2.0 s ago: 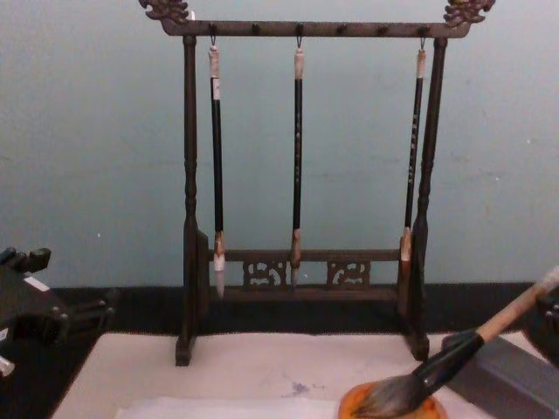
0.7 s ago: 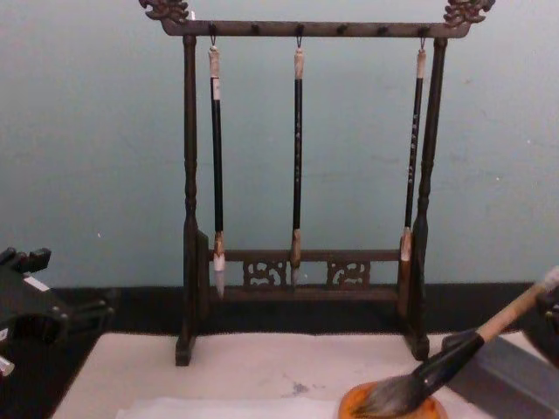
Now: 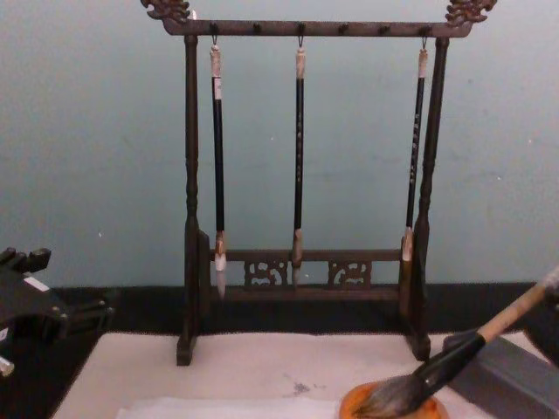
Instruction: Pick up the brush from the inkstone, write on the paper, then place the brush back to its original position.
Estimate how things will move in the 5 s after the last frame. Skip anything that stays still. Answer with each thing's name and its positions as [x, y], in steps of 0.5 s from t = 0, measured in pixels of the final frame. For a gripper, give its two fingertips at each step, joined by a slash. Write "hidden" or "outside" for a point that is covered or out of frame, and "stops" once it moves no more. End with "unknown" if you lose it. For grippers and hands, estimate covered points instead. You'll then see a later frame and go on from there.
large wooden-handled calligraphy brush: [450, 354] [450, 354] [450, 354] [450, 354] [450, 354] [450, 354] [449, 353] [448, 351] [445, 327] [441, 303] [440, 297]
right gripper: [547, 294]/[557, 257] outside outside [519, 264]/[556, 325] [512, 264]/[548, 325] [505, 264]/[541, 326] [504, 267]/[533, 316] [507, 271]/[525, 299] [500, 244]/[514, 262] [495, 214]/[509, 231] [494, 206]/[508, 224]

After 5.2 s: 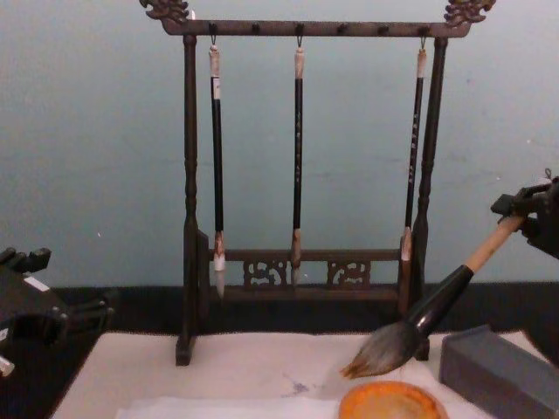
large wooden-handled calligraphy brush: [440, 296] [392, 273] [343, 250] [315, 285] [291, 334] [318, 352] [329, 326] [327, 326] [318, 345] [319, 343] [338, 310]
right gripper: [494, 206]/[508, 223] [418, 166]/[429, 176] [341, 126]/[349, 129] [297, 155]/[303, 155] [261, 202]/[266, 199] [281, 226]/[286, 221] [296, 204]/[301, 200] [294, 206]/[300, 202] [281, 226]/[287, 221] [288, 224]/[295, 220] [327, 189]/[334, 190]

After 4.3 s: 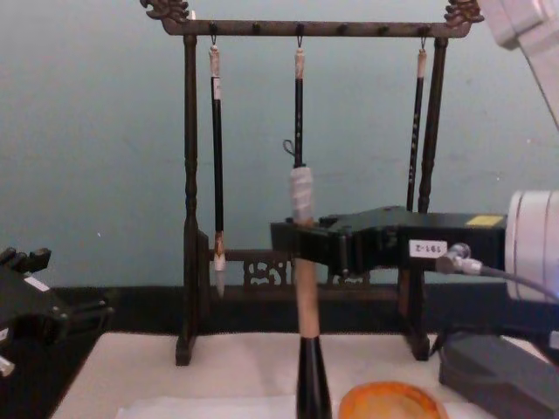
large wooden-handled calligraphy brush: [312, 356] [330, 323] [349, 291] [391, 276] [449, 274] [472, 303] [469, 334] [463, 346] [465, 355] [465, 361] [465, 365]
right gripper: [273, 237]/[279, 232] [311, 203]/[318, 202] [350, 168]/[357, 172] [411, 161]/[421, 170] [489, 172]/[502, 187] [517, 210]/[531, 227] [521, 248]/[535, 266] [524, 267]/[537, 287] [526, 280]/[539, 300] [527, 290]/[539, 310] [526, 293]/[538, 313]

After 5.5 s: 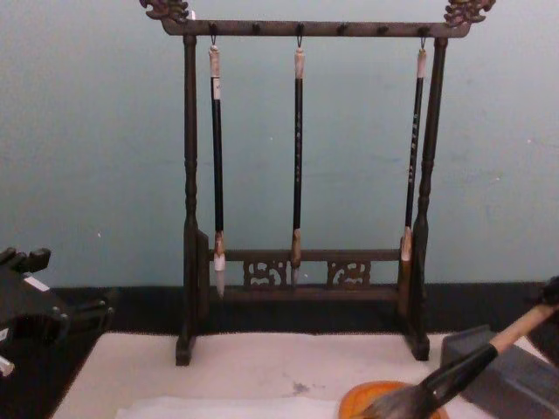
right gripper: [528, 295]/[540, 315] [528, 295]/[541, 317] [519, 281]/[550, 338] [515, 272]/[548, 340] [515, 271]/[548, 341] [528, 268]/[553, 336] [532, 268]/[557, 311] [499, 283]/[557, 271] [505, 304]/[557, 270] [510, 306]/[557, 269] [516, 308]/[557, 267]

